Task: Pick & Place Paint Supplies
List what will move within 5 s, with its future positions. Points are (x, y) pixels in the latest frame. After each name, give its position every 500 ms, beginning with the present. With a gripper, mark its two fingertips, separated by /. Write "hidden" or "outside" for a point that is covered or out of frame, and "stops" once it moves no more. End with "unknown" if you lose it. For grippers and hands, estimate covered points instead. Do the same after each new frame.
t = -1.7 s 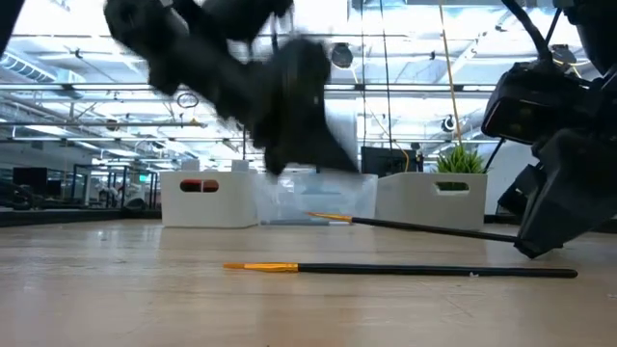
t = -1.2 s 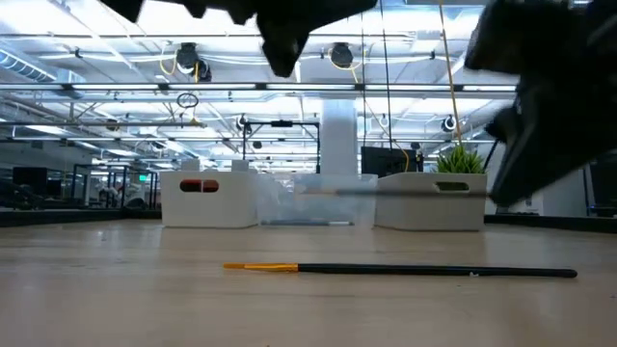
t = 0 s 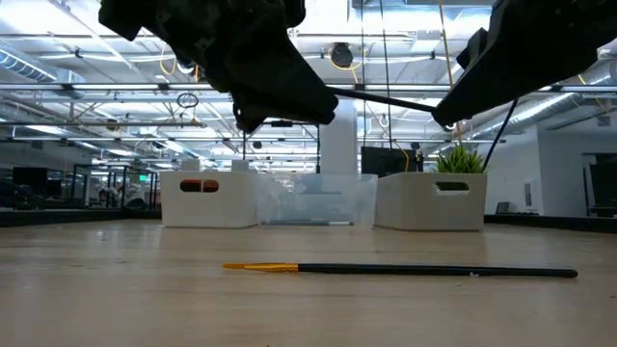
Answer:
thin black paintbrush with gold tip: (353, 94) (350, 102) (346, 105) (331, 121) (310, 169) (312, 213) (313, 222) stops
black paintbrush with gold tip: (400, 270) (400, 270) (400, 270) (400, 270) (400, 270) (400, 270) (400, 270) (416, 262) (426, 262) (432, 262) (395, 213)
robot's left gripper: (331, 117)/(333, 105) (329, 122)/(329, 122) (339, 98)/(339, 98) (322, 130)/(322, 130) (306, 158)/(308, 156) (307, 129)/(315, 105) (269, 81)/(214, 0) (272, 258)/(267, 258) (243, 323)/(242, 323) (250, 328)/(249, 328) (254, 317)/(254, 317)
robot's right gripper: (435, 113)/(435, 114) (482, 98)/(476, 102) (502, 62)/(490, 76) (494, 81)/(482, 95) (485, 81)/(475, 94) (482, 30)/(470, 53) (501, 23)/(479, 48) (439, 65)/(429, 75) (488, 158)/(483, 160) (613, 315)/(535, 305) (567, 345)/(566, 345)

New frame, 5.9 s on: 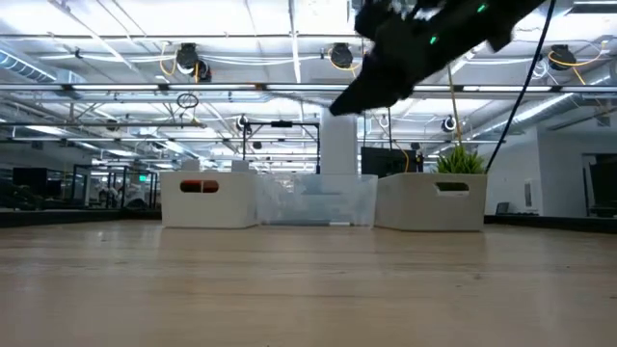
black paintbrush with gold tip: (310, 101) (313, 150) (312, 218) stops
robot's left gripper: outside outside outside (132, 6)/(126, 0) (122, 79)/(117, 75) (124, 73)/(118, 69) stops
robot's right gripper: (330, 108)/(330, 108) (338, 147)/(339, 147) (364, 140)/(366, 141) (452, 83)/(451, 85) (473, 100)/(472, 103) (473, 131)/(472, 133) stops

